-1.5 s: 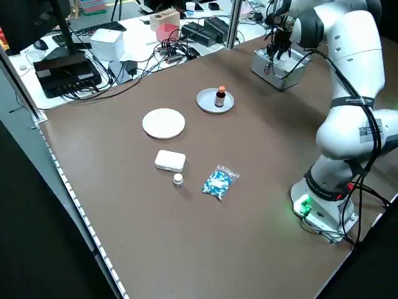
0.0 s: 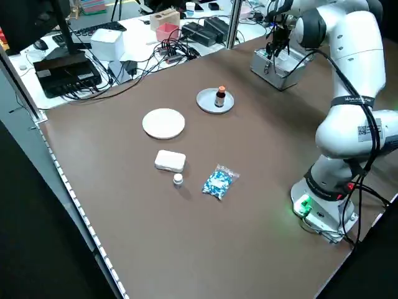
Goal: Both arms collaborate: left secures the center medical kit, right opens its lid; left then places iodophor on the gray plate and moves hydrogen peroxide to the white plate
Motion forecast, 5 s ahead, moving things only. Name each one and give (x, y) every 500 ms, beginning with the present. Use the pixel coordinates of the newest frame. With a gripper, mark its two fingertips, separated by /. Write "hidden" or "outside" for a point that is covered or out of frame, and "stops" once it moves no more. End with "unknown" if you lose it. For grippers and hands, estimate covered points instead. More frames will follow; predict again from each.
small white bottle with teal label: hidden hidden hidden hidden hidden hidden hidden hidden hidden (266, 40) (254, 41)
black robot gripper: (275, 57)/(269, 57) (277, 56)/(270, 57) (278, 56)/(271, 57) (276, 56)/(270, 57) (275, 57)/(269, 57) (274, 58)/(268, 55) (274, 58)/(268, 55) (275, 55)/(269, 51) (276, 46)/(271, 40) (271, 42)/(265, 35) (259, 42)/(252, 36)

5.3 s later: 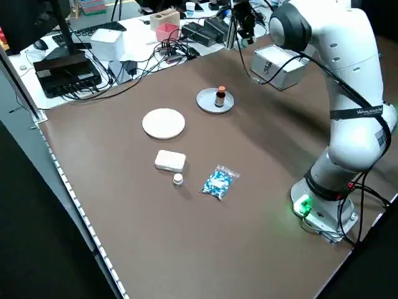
small white bottle with teal label: (246, 41) (226, 53) (207, 65) (188, 77) hidden hidden hidden hidden hidden hidden (161, 116)
black robot gripper: (251, 43)/(243, 36) (231, 54)/(223, 47) (211, 64)/(203, 58) (192, 75)/(184, 70) (181, 92)/(173, 86) (170, 110)/(161, 103) (168, 115)/(158, 107) (168, 117)/(157, 109) (186, 97)/(175, 89) (203, 77)/(192, 68) (220, 58)/(210, 49)

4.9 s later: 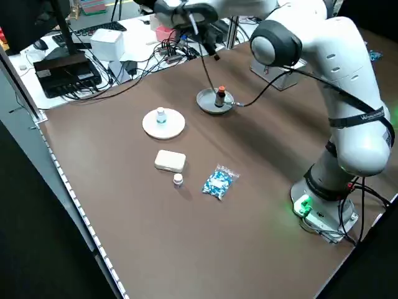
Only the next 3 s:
black robot gripper: (218, 59)/(208, 50) (234, 50)/(226, 42) (236, 44)/(228, 37) (231, 41)/(223, 34) (226, 37)/(218, 30) (232, 26)/(221, 23) (242, 11)/(227, 14)

